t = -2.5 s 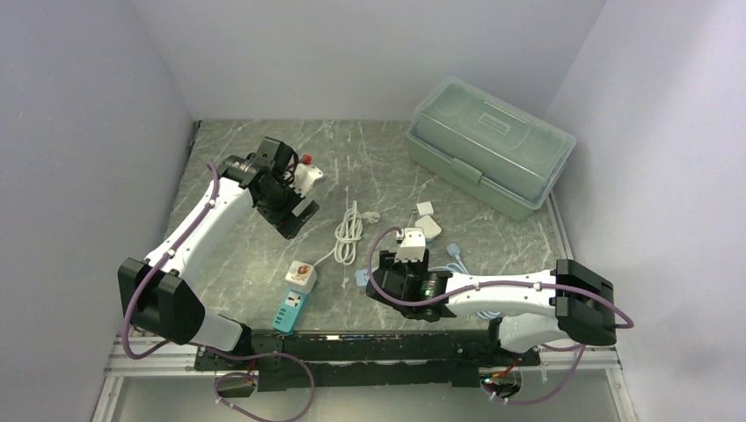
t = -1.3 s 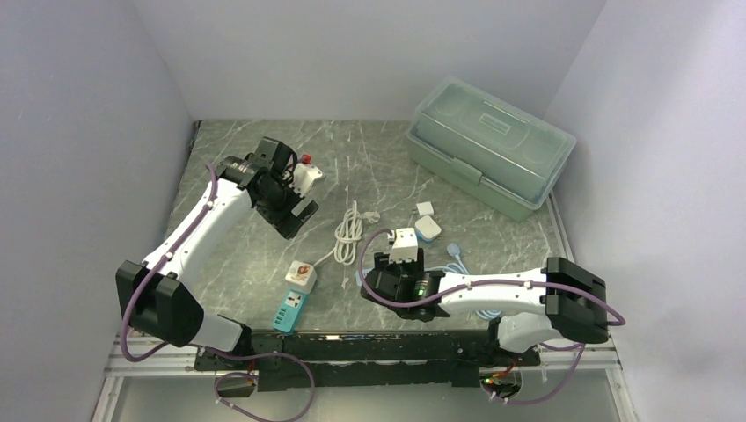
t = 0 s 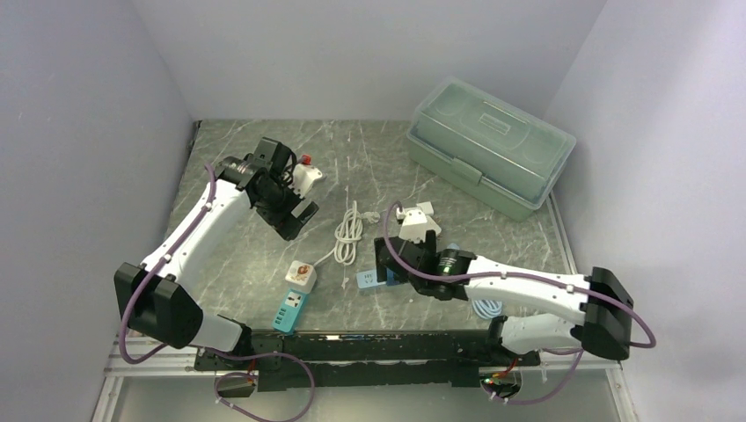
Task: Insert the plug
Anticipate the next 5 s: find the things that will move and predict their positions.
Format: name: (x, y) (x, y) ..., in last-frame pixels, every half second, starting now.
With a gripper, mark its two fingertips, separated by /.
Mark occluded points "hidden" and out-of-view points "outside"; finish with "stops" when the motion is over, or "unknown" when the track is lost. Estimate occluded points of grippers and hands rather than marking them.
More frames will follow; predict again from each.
small white charger plug: (424, 209) (424, 209) (424, 209) hidden (424, 209) (424, 209) (421, 207) (395, 194) hidden hidden hidden
robot's left gripper: (273, 212)/(296, 236) (271, 213)/(294, 237) (271, 212)/(294, 236) (272, 209)/(294, 234) (274, 209)/(296, 233) (275, 208)/(297, 232) (275, 205)/(296, 230) (276, 200)/(298, 225) (290, 189)/(309, 220) (320, 182)/(334, 219) (333, 176)/(346, 214)
robot's right gripper: (381, 263)/(415, 257) (395, 255)/(395, 255) (398, 258)/(398, 258) (399, 250)/(411, 249) (414, 195)/(442, 198) (416, 198)/(438, 200) (416, 202)/(427, 203) (404, 173)/(417, 174) (365, 175)/(378, 175) (343, 185)/(355, 184) (331, 194)/(342, 193)

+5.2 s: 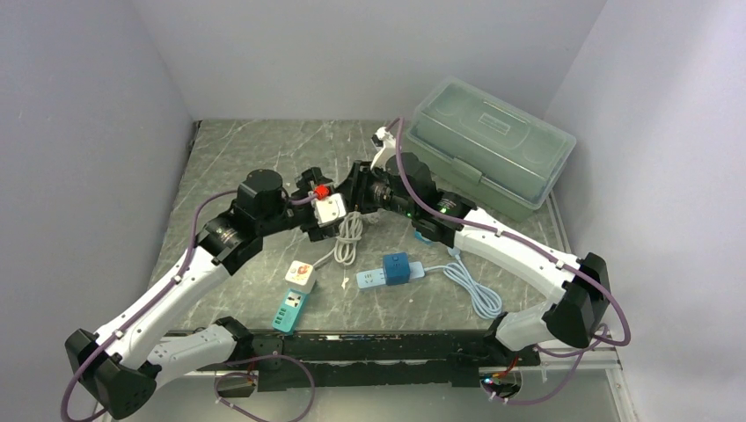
robot's left gripper: (333, 182)/(343, 217) (336, 196)/(340, 213) (331, 193)/(336, 212) (336, 192)/(340, 210) (336, 183)/(343, 225) (289, 208)/(309, 244) (262, 219)/(290, 236) (258, 207)/(286, 220) (248, 215)/(277, 222) stops
robot's right gripper: (329, 196)/(341, 195) (328, 198)/(341, 196) (341, 186)/(354, 180) (337, 202)/(338, 197) (336, 202)/(338, 198) (368, 214)/(372, 205) (370, 242)/(371, 231) (364, 264)/(363, 254) (364, 275)/(362, 265) stops

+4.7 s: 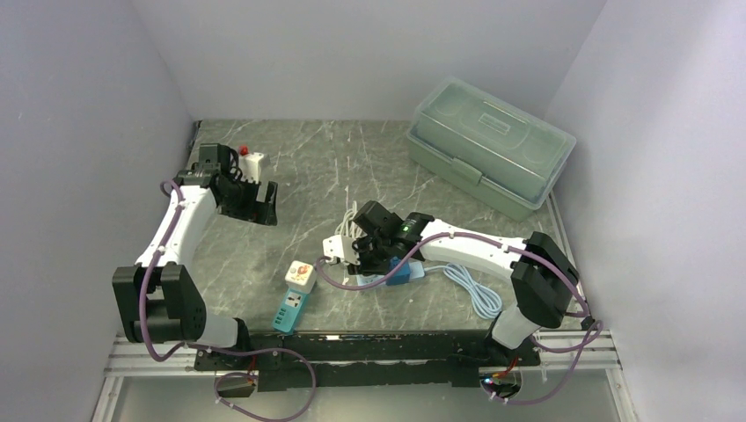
robot's left gripper: (247, 215)/(276, 222) (246, 213)/(275, 220) (243, 205)/(273, 213) (241, 197)/(271, 205) (236, 194)/(266, 202) (226, 190)/(258, 197) (222, 182)/(254, 190) stops

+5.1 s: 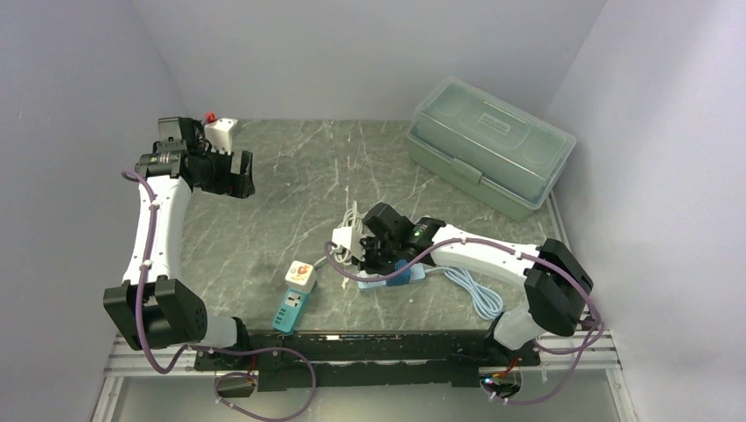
flat white square adapter: (428, 227) hidden hidden hidden hidden (428, 227) (428, 227) (428, 227) hidden (403, 184) (403, 186)
robot's right gripper: (369, 271)/(369, 271) (367, 270)/(367, 270) (367, 272)/(367, 272) (368, 270)/(369, 267) (359, 235)/(379, 208) (407, 217)/(439, 220) (408, 225)/(438, 234) (413, 228)/(440, 236) (419, 226)/(436, 231) (417, 208)/(444, 213) (392, 181)/(422, 179)

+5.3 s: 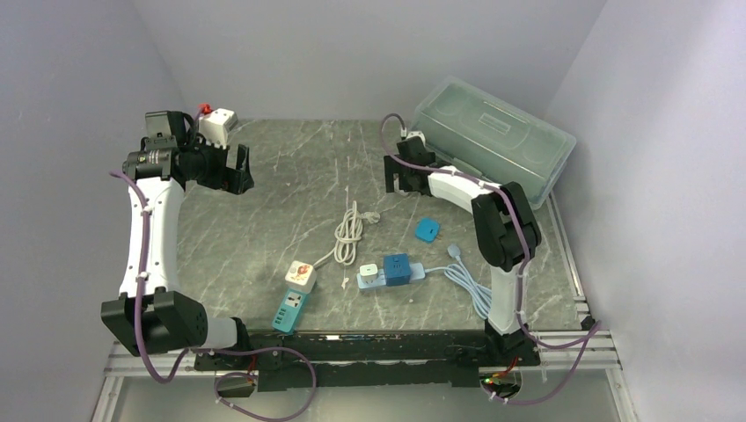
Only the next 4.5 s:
flat white square adapter: (403, 187) (403, 187) (403, 187) (403, 187) (402, 191) (368, 187) (336, 185) (328, 187) (323, 190) (315, 202)
robot's left gripper: (221, 173)/(253, 183) (222, 174)/(253, 183) (222, 174)/(253, 184) (222, 174)/(253, 184) (226, 174)/(256, 183) (262, 170)/(287, 172) (304, 171)/(321, 167) (320, 181)/(327, 177) (323, 183)/(324, 183) (316, 193)/(317, 194)
robot's right gripper: (391, 186)/(421, 183) (388, 188)/(416, 184) (389, 186)/(417, 181) (389, 184)/(414, 181) (390, 189)/(413, 187) (360, 179)/(383, 170) (324, 195)/(347, 176) (310, 197)/(333, 174) (305, 203)/(331, 174) (325, 206)/(344, 182)

